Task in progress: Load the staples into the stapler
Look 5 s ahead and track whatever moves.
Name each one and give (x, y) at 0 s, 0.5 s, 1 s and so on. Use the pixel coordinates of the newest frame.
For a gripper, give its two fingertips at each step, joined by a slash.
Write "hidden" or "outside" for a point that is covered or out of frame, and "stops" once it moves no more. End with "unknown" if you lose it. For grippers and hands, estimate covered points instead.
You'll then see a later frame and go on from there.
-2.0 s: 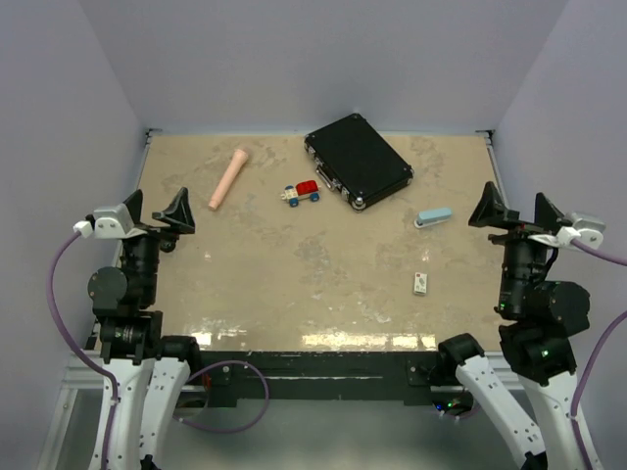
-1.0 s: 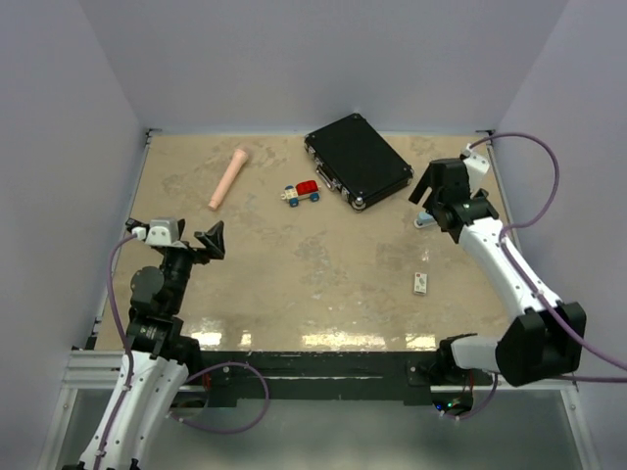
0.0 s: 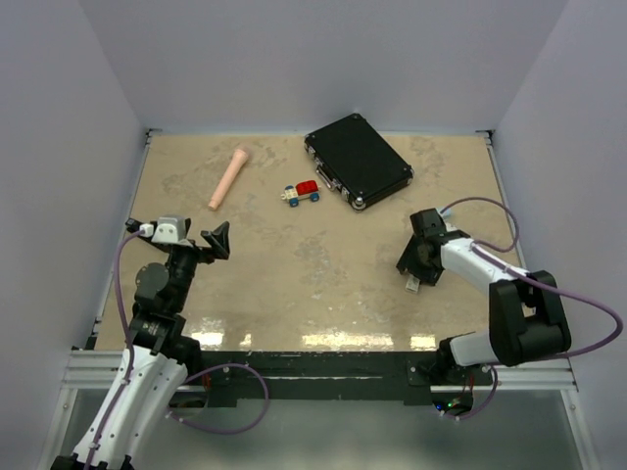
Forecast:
white staple box sleeve: (413, 282) (356, 272) (319, 273) (319, 272) (319, 272) (319, 272) (319, 276) stops
robot's left gripper: (191, 219)/(226, 222) (194, 219)/(229, 223) (212, 224)/(244, 231) (253, 247)/(279, 249) (291, 240)/(321, 243) (293, 249)/(324, 254) (277, 263)/(308, 264) (277, 262)/(309, 269) (302, 258)/(314, 288) (313, 262)/(315, 290) (315, 268)/(315, 289)
robot's right gripper: (402, 272)/(419, 281) (341, 266)/(351, 265) (307, 274)/(332, 261) (331, 251)/(361, 244) (361, 248)/(390, 250) (365, 252)/(395, 254) (356, 252)/(384, 253) (346, 260)/(373, 258) (355, 261)/(379, 262) (351, 265)/(375, 265) (349, 267)/(372, 267)

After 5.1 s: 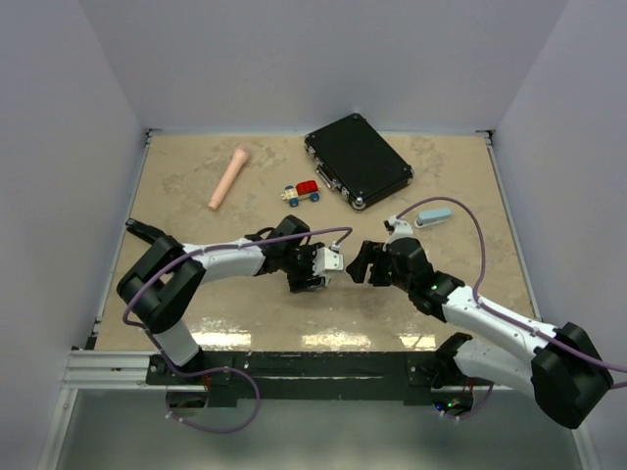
robot's right gripper: (347, 268)/(370, 268) (341, 275)/(361, 276) (333, 277)/(344, 277) (329, 275)/(336, 275) (331, 275)/(333, 275) (332, 275)/(333, 275) (334, 274)/(334, 274) (348, 272)/(348, 272) (333, 266)/(339, 265) (329, 275)/(335, 275) (329, 276)/(333, 275)

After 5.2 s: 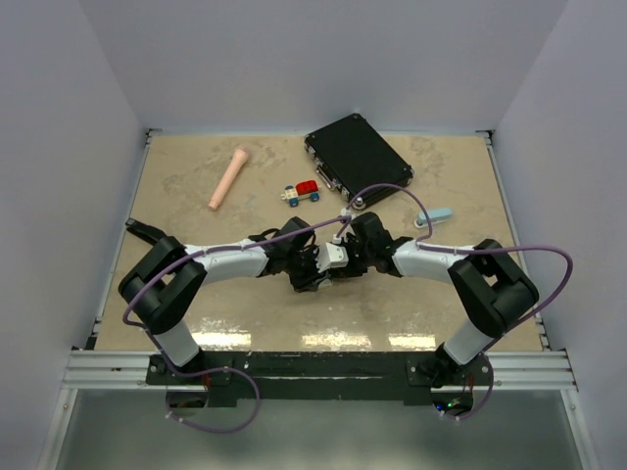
robot's left gripper: (315, 278)/(317, 288) (315, 278)/(317, 288) (315, 278)/(317, 288) (315, 278)/(318, 289) (301, 272)/(310, 294) (311, 267)/(328, 273) (312, 276)/(324, 275) (319, 279)/(326, 279) (323, 279)/(327, 279) (320, 279)/(320, 279) (314, 280)/(314, 280)
robot's right gripper: (329, 276)/(333, 276) (330, 276)/(333, 276) (333, 280)/(336, 280) (333, 281)/(334, 281) (346, 277)/(347, 277) (344, 273)/(344, 273) (344, 275)/(344, 275) (342, 276)/(342, 276) (343, 279)/(343, 279) (342, 277)/(342, 277) (347, 276)/(347, 276)

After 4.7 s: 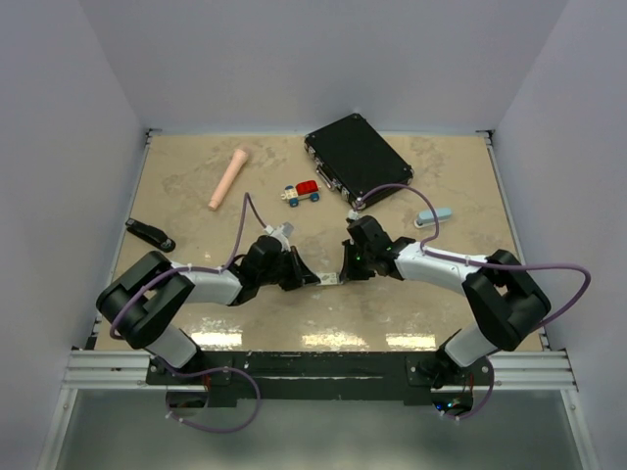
black stapler: (150, 235) (150, 235) (150, 235) (150, 235) (150, 235) (150, 235) (150, 235) (160, 236) (205, 239) (277, 243) (277, 246)
robot's left gripper: (319, 279)/(319, 279) (312, 280)/(312, 280) (310, 283)/(310, 283) (299, 276)/(316, 271) (257, 247)/(287, 238) (176, 244)/(206, 224) (139, 245)/(162, 223) (156, 241)/(164, 234) (200, 243)/(210, 239) (266, 243)/(276, 246) (267, 251)/(276, 252)
robot's right gripper: (342, 277)/(343, 277) (350, 276)/(350, 276) (352, 274)/(353, 274) (350, 272)/(362, 270) (346, 244)/(379, 240) (347, 234)/(381, 229) (345, 236)/(379, 230) (345, 236)/(378, 229) (342, 238)/(374, 230) (339, 244)/(370, 235) (340, 247)/(371, 239)

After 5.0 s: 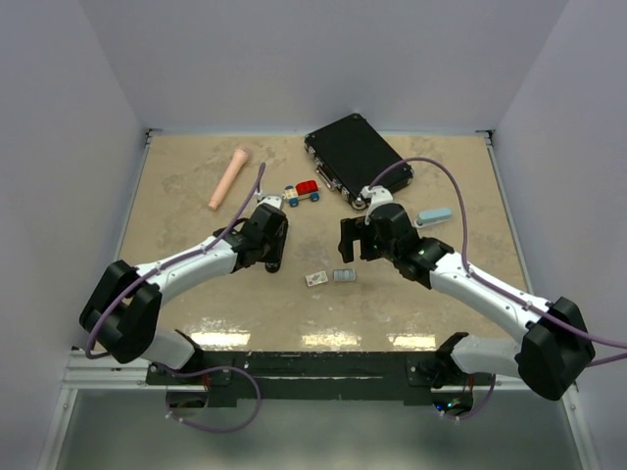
black stapler: (277, 246) (281, 250) (300, 247) (306, 244) (306, 243) (306, 243) (306, 243) (304, 245) (297, 240) (298, 241) (304, 245)
robot's left gripper: (267, 251)/(276, 252) (268, 259)/(291, 258) (309, 253)/(332, 252) (301, 206)/(322, 222) (318, 211)/(318, 241) (325, 228)/(319, 253) (328, 240)/(323, 255) (326, 243)/(323, 251) (304, 221)/(303, 231) (301, 226)/(302, 237) (302, 228)/(302, 240)
robot's right gripper: (340, 247)/(371, 239) (339, 250)/(369, 242) (343, 246)/(375, 238) (356, 236)/(389, 230) (370, 237)/(403, 224) (368, 243)/(401, 229) (368, 243)/(400, 229) (368, 243)/(400, 229) (343, 250)/(369, 227) (316, 255)/(328, 219) (306, 256)/(310, 222)

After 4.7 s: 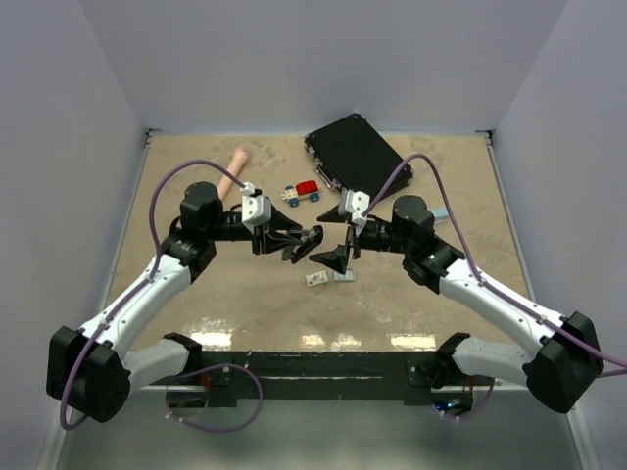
black stapler: (303, 245) (305, 246) (306, 246) (306, 223) (307, 209) (297, 224) (284, 245) (281, 257) (283, 259) stops
robot's left gripper: (301, 228)/(302, 240) (302, 229)/(302, 241) (298, 229)/(299, 241) (265, 209)/(269, 219) (262, 199)/(266, 208) (263, 199)/(268, 208) (262, 218)/(267, 226) (268, 229)/(273, 236) (276, 231)/(280, 239) (286, 237)/(288, 246) (286, 236)/(288, 246)
robot's right gripper: (309, 256)/(317, 219) (304, 253)/(307, 225) (304, 246)/(306, 229) (330, 214)/(335, 198) (332, 200)/(337, 184) (316, 230)/(320, 216) (292, 243)/(295, 232) (296, 262)/(301, 252) (296, 242)/(301, 214) (292, 253)/(293, 223) (290, 250)/(290, 237)

